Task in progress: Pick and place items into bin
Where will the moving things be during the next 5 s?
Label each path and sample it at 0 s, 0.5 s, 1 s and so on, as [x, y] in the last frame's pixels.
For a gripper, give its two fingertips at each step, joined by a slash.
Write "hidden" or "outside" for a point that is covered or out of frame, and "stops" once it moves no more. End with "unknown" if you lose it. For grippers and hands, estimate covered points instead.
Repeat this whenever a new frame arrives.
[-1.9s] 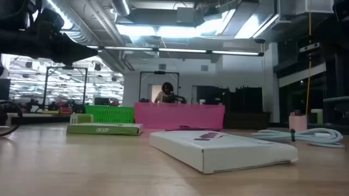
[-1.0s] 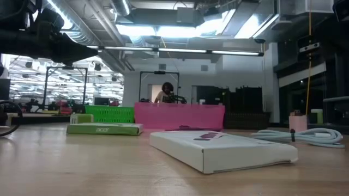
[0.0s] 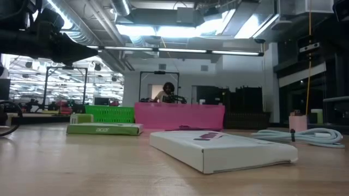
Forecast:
robot's left gripper: [97, 54]/[97, 54] [97, 54]/[97, 54] [97, 54]/[97, 54] [97, 54]/[97, 54] [97, 54]/[97, 54] [97, 54]/[97, 54] [94, 50]/[94, 50] [97, 54]/[97, 54] [103, 46]/[103, 46] [121, 48]/[121, 48] [123, 57]/[123, 56]
robot's right gripper: [319, 30]/[319, 30] [319, 30]/[319, 30] [319, 30]/[319, 30] [319, 30]/[319, 30] [319, 30]/[319, 30] [319, 30]/[319, 30] [312, 31]/[312, 31] [288, 41]/[288, 41] [273, 37]/[273, 37] [255, 39]/[255, 39] [255, 52]/[253, 55]

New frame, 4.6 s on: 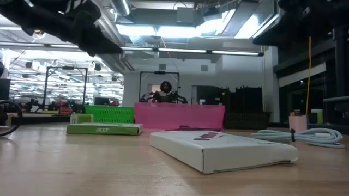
pink charger block: [298, 125] [298, 125] [298, 125] [298, 125] [298, 125] [298, 125] [298, 125] [298, 125] [298, 125] [294, 123] [279, 113]
robot's right gripper: [254, 45]/[254, 46] [256, 52]/[254, 56] [263, 47]/[261, 51] [276, 60]/[276, 64] [296, 82]/[304, 85] [305, 99]/[317, 98] [297, 115]/[310, 114] [296, 125]/[310, 124] [294, 124]/[305, 123] [296, 124]/[301, 124] [276, 113]/[279, 113]

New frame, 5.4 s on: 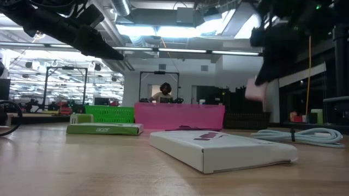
pink charger block: [256, 90] [237, 60] [233, 55] [232, 51] [235, 60] [239, 69] [239, 79] [235, 92] [231, 101] hidden hidden
robot's right gripper: [258, 85]/[258, 87] [239, 59]/[239, 62] [236, 54]/[234, 57] [235, 50]/[234, 52] [236, 61]/[238, 62] [243, 77]/[246, 77] [241, 76]/[244, 77] [233, 92]/[236, 92] [232, 108]/[235, 107] [233, 118]/[237, 117] [232, 117]/[237, 116]

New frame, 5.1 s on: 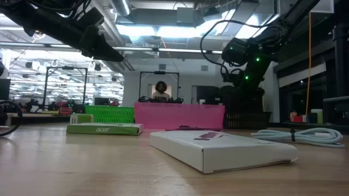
robot's left gripper: [121, 61]/[123, 59] [121, 61]/[123, 59] [122, 61]/[121, 57] [119, 65]/[115, 61] [116, 59]/[107, 53] [112, 57]/[102, 48] [115, 57]/[107, 47] [109, 69]/[103, 58] [87, 62]/[79, 46] outside outside
robot's right gripper: [231, 117]/[236, 115] [228, 87]/[233, 87] [222, 74]/[222, 74] [223, 67]/[223, 67] [228, 67]/[227, 67] [229, 65]/[229, 65] [230, 64]/[230, 64] [229, 64]/[229, 64] [229, 67]/[229, 67] stops

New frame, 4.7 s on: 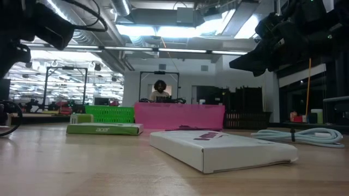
coiled black cable: [5, 118] [5, 118] [6, 114] [12, 93] [25, 70] [63, 40] [95, 29] [115, 46] [128, 60] [121, 71] [119, 78]
robot's left gripper: outside outside outside outside [27, 76]/[25, 75] [80, 24]/[77, 22] [110, 22]/[108, 20] [124, 40]/[122, 38] [138, 66]/[137, 65] [128, 74]/[128, 73] [123, 79]/[123, 79]

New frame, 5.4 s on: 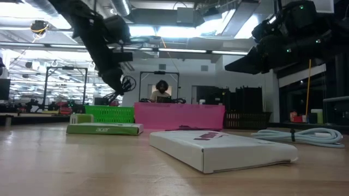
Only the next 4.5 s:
coiled black cable: [120, 90] [118, 95] [116, 106] [113, 115] stops
robot's left gripper: [122, 94]/[122, 95] [117, 100]/[118, 100] [117, 100]/[117, 101] [118, 96]/[118, 98] [129, 68]/[129, 68] [116, 72]/[116, 72] [90, 83]/[90, 83] [87, 88]/[90, 88] [77, 106]/[82, 109] [80, 112]/[87, 115]
robot's right gripper: [225, 71]/[225, 71] [225, 72]/[225, 72] [225, 73]/[225, 73] [225, 73]/[225, 73] [225, 73]/[225, 73] [226, 75]/[226, 75] [227, 85]/[227, 85] stops

